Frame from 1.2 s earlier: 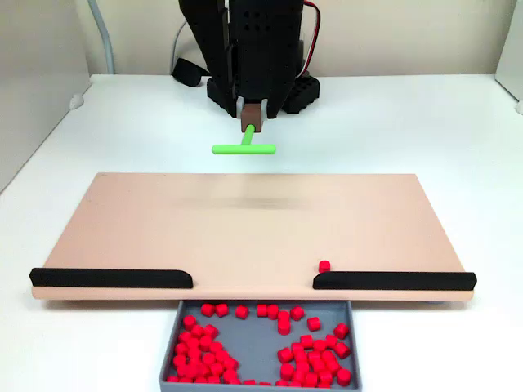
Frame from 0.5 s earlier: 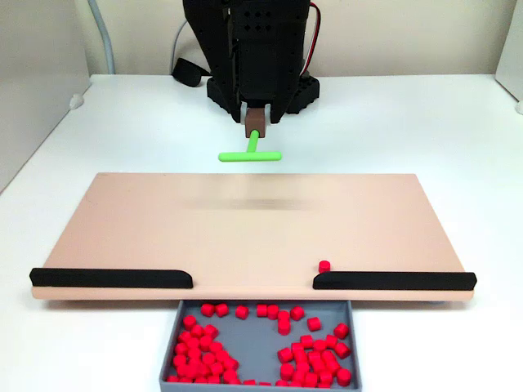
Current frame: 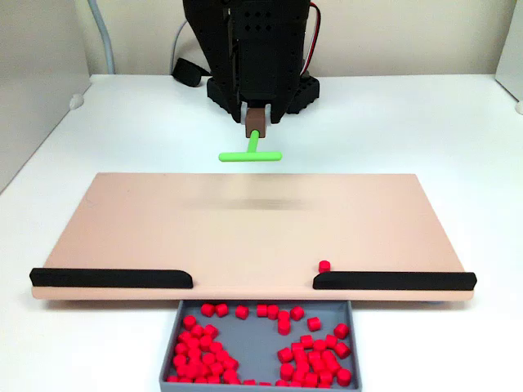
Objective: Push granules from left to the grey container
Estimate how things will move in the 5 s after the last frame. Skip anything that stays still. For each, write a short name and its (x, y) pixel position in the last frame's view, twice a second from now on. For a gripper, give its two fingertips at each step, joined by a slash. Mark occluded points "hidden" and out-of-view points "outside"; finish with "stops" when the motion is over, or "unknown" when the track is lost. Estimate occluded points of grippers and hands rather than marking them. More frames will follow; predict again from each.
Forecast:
green T-shaped pusher with brown handle: (253, 139) (253, 139) (253, 141) (259, 141) (287, 142) (333, 157) (385, 187) (402, 213) (380, 234) (376, 240) (379, 244)
gripper: (250, 125)/(259, 125) (250, 127)/(260, 127) (250, 127)/(260, 127) (250, 127)/(259, 127) (285, 127)/(295, 128) (352, 132)/(359, 136) (411, 175)/(416, 180) (435, 188)/(440, 194) (425, 215)/(429, 221) (415, 224)/(419, 231) (424, 229)/(429, 237)

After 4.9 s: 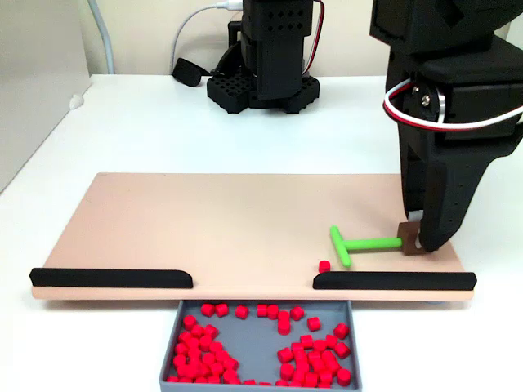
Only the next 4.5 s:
green T-shaped pusher with brown handle: (379, 243) (378, 247) (373, 247) (360, 250) (349, 252) (332, 257) (307, 263) (279, 252) (276, 114) (265, 106)
red cylindrical granule: (324, 267) (324, 267) (324, 267) (314, 269) (304, 270) (287, 274) (265, 292) (259, 376) stops
gripper: (422, 228)/(426, 235) (420, 235)/(424, 242) (405, 241)/(408, 248) (390, 244)/(394, 252) (380, 246)/(384, 254) (362, 245)/(366, 252) (334, 249)/(341, 257) (308, 241)/(317, 246) (279, 101)/(289, 102) (255, 92)/(265, 92)

